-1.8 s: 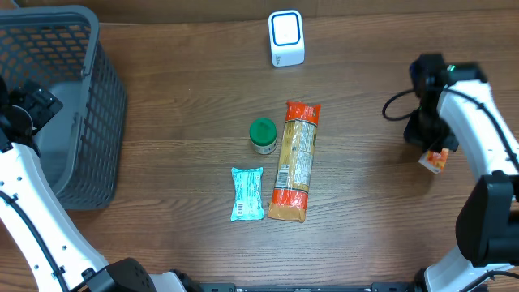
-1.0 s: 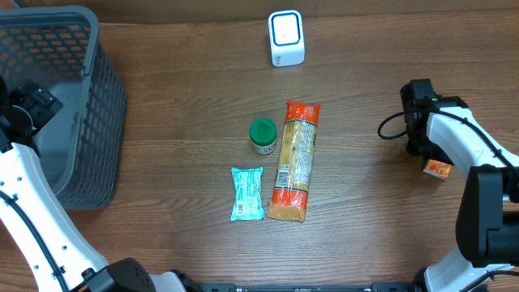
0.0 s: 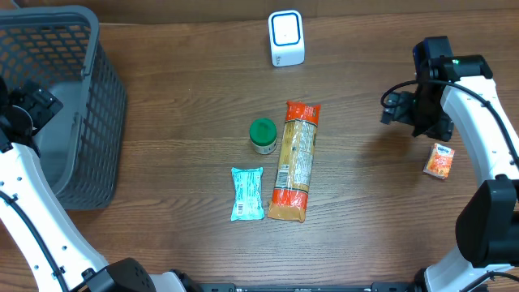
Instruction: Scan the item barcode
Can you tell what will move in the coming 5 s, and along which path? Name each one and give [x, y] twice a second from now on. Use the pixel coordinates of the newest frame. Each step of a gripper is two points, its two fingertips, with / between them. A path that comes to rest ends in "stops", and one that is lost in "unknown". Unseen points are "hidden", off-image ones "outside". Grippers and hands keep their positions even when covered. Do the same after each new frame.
green-lidded jar: [263, 135] [263, 135] [263, 135] [263, 135] [263, 135] [263, 135] [263, 138] [269, 142] [278, 147] [288, 147] [299, 140]
spaghetti pack with red ends: [295, 161] [295, 161] [295, 161] [295, 161] [295, 161] [295, 161] [295, 161] [300, 163] [307, 165] [313, 166] [319, 167]
robot's right gripper: [389, 122]/[429, 133] [356, 124]/[381, 131] [295, 139]/[325, 138] [259, 123]/[293, 116] [256, 126]/[290, 118] [254, 129]/[287, 122] [250, 131]/[282, 124] [257, 141]/[287, 133] [263, 139]/[293, 129] [275, 139]/[305, 128] [309, 128]/[342, 122]

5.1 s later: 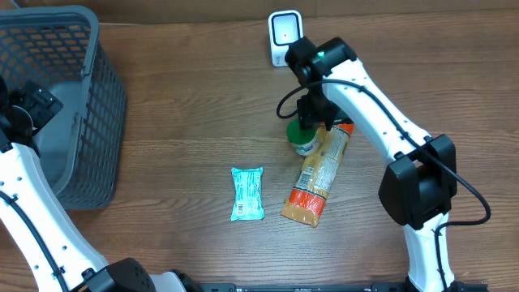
green-lidded jar: [302, 137] [302, 134] [302, 134] [302, 134] [302, 134] [302, 134] [302, 134] [301, 135] [290, 136] [281, 140] [289, 147]
robot's right gripper: [313, 127]/[346, 122] [314, 132]/[347, 127] [309, 129]/[341, 125] [285, 123]/[322, 118] [278, 122]/[318, 117] [280, 129]/[317, 123] [284, 134]/[318, 128] [285, 135]/[316, 130] [281, 137]/[308, 132] [265, 146]/[292, 139] [275, 156]/[308, 137]

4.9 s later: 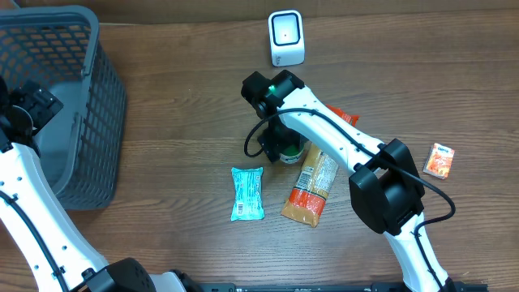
green-lidded jar: [290, 146] [286, 149] [280, 149] [272, 150] [269, 150] [271, 148] [274, 146] [280, 142] [284, 140] stops
robot's right gripper: [281, 156]/[312, 137] [264, 154]/[301, 147] [263, 151]/[301, 148] [249, 143]/[286, 150] [254, 134]/[283, 158] [260, 137]/[278, 156] [267, 137]/[285, 153] [271, 137]/[295, 140] [268, 146]/[303, 131] [271, 140]/[309, 141] [267, 137]/[301, 143]

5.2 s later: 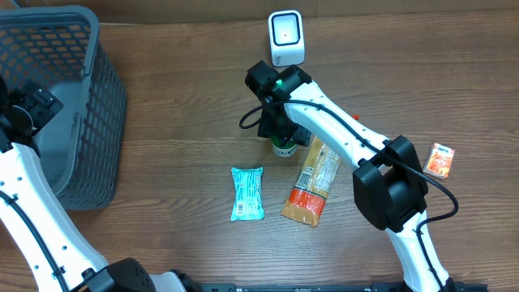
green-lidded jar: [284, 140] [287, 140] [286, 139] [284, 140] [282, 136] [282, 135] [282, 135] [283, 135] [285, 135] [285, 135] [279, 129]
robot's right gripper: [272, 136]/[300, 141] [276, 137]/[302, 136] [272, 142]/[298, 132] [272, 141]/[298, 137] [274, 136]/[297, 130] [267, 139]/[303, 130] [265, 134]/[302, 136] [274, 134]/[299, 135] [269, 135]/[306, 133] [273, 124]/[312, 122] [264, 130]/[302, 127]

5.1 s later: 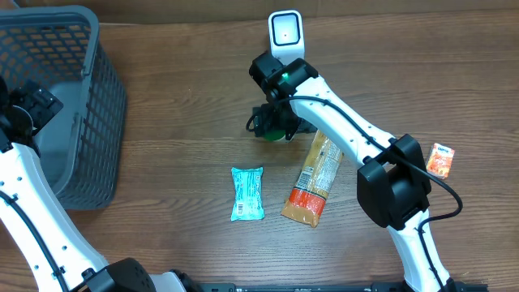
green-lidded jar: [277, 128] [287, 122] [298, 118] [304, 117] [304, 117] [304, 117] [304, 117] [290, 123] [275, 133] stops
robot's right gripper: [265, 133]/[301, 129] [275, 129]/[308, 126] [285, 116]/[321, 115] [285, 107]/[323, 98] [291, 119]/[319, 99] [296, 119]/[324, 99] [296, 120]/[316, 108] [284, 115]/[306, 122] [265, 127]/[289, 137] [260, 125]/[296, 134] [266, 132]/[302, 128]

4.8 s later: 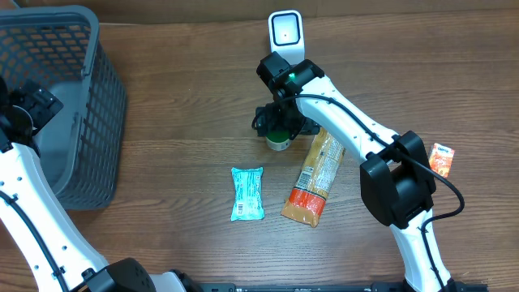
green-lidded jar: [278, 134] [278, 134] [278, 134] [278, 134] [278, 134] [278, 134] [278, 134] [277, 131] [276, 124] [279, 105] [295, 59]
robot's right gripper: [265, 134]/[302, 132] [266, 133]/[302, 127] [263, 135]/[298, 126] [260, 136]/[292, 127] [261, 136]/[294, 128] [263, 141]/[295, 133] [265, 142]/[293, 135] [267, 144]/[293, 137] [270, 141]/[294, 135] [261, 114]/[285, 107] [287, 58]/[312, 57]

